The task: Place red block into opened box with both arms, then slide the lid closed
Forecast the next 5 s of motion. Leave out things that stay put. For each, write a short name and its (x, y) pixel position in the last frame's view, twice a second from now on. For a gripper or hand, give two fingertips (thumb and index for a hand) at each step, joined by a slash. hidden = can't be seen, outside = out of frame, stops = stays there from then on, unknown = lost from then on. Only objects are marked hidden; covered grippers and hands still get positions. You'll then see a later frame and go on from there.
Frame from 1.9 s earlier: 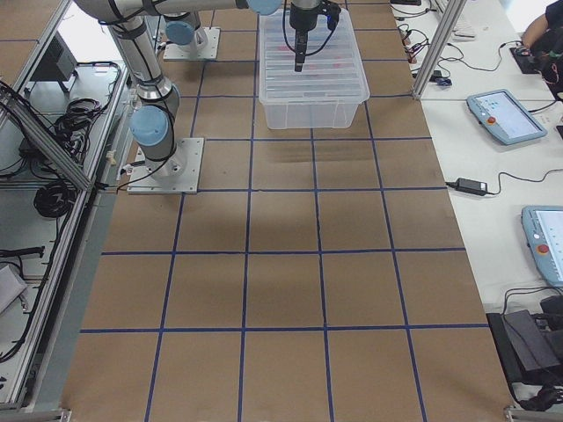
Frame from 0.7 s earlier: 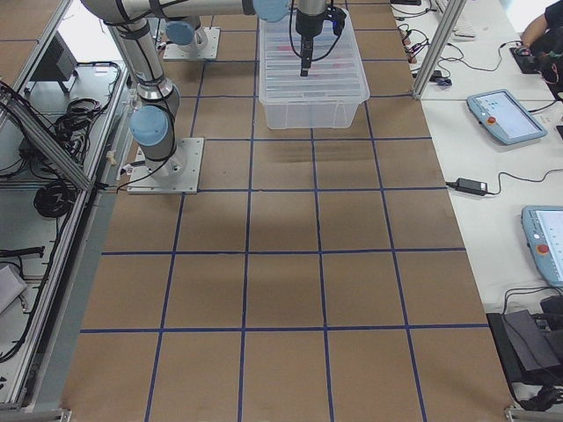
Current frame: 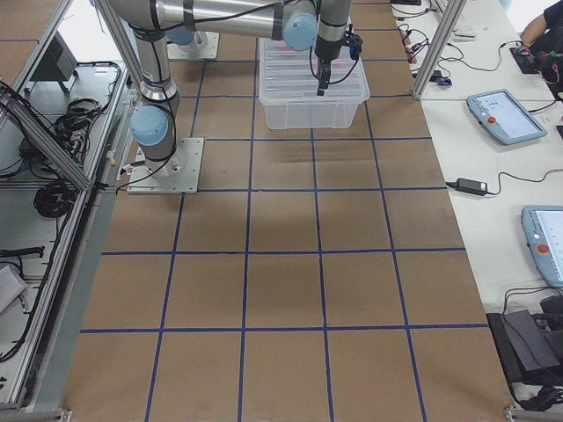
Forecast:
clear plastic lid: (311, 55) (311, 55) (311, 55) (312, 58) (313, 63) (313, 70) (314, 79) (314, 83) (313, 85) stops
right gripper: (320, 95)/(319, 85) (321, 103)/(320, 91) (322, 111)/(320, 97) (323, 118)/(321, 103) (325, 125)/(322, 110) (327, 135)/(324, 118) (330, 146)/(325, 129) (331, 154)/(325, 135) (332, 158)/(324, 136) (334, 148)/(325, 127) (333, 155)/(324, 133)

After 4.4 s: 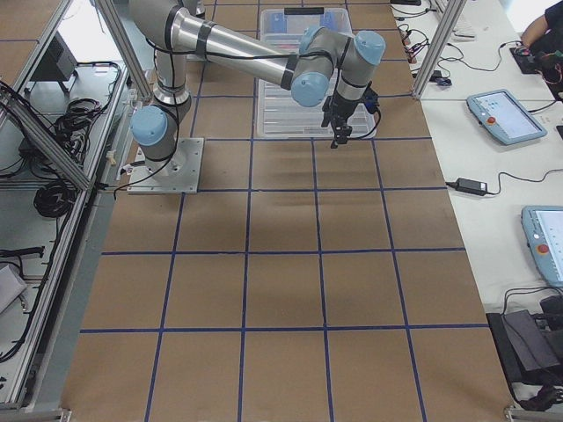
right gripper: (334, 148)/(325, 127) (333, 154)/(324, 132) (332, 160)/(323, 138) (332, 163)/(323, 140) (334, 160)/(324, 138) (337, 153)/(329, 132) (340, 147)/(333, 126) (341, 145)/(334, 125) (339, 150)/(333, 129) (337, 157)/(332, 136) (335, 164)/(331, 143)
left gripper: outside outside (311, 26)/(311, 22) (311, 30)/(311, 25) (311, 37)/(311, 32) (311, 44)/(311, 39) (311, 52)/(311, 47) (312, 56)/(312, 51) (312, 58)/(312, 52) outside outside

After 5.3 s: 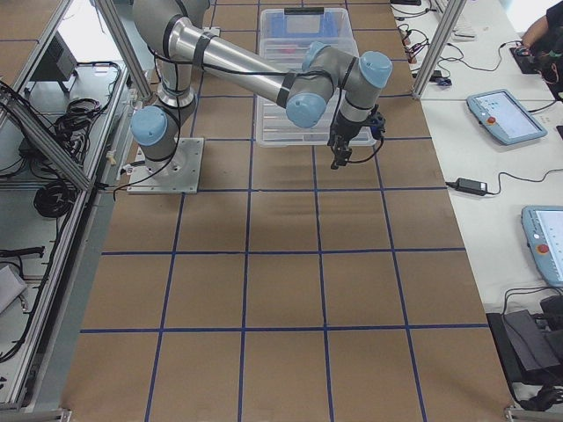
clear plastic lid: (313, 91) (314, 88) (314, 86) (314, 80) (314, 69) (313, 65) (313, 61) stops
right gripper: (334, 168)/(331, 147) (331, 165)/(329, 145) (329, 162)/(327, 143) (327, 153)/(325, 135) (326, 138)/(325, 122) (326, 133)/(325, 117) (325, 128)/(325, 113) (325, 123)/(325, 109) (328, 115)/(327, 102) (326, 105)/(326, 94) (318, 91)/(318, 82)

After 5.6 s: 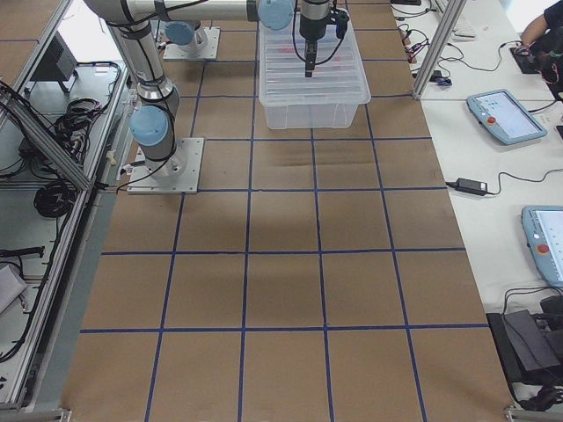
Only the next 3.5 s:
person's hand: outside outside outside outside (511, 21)/(507, 16) (516, 28)/(511, 23) (522, 35)/(516, 32) (526, 40)/(520, 38)

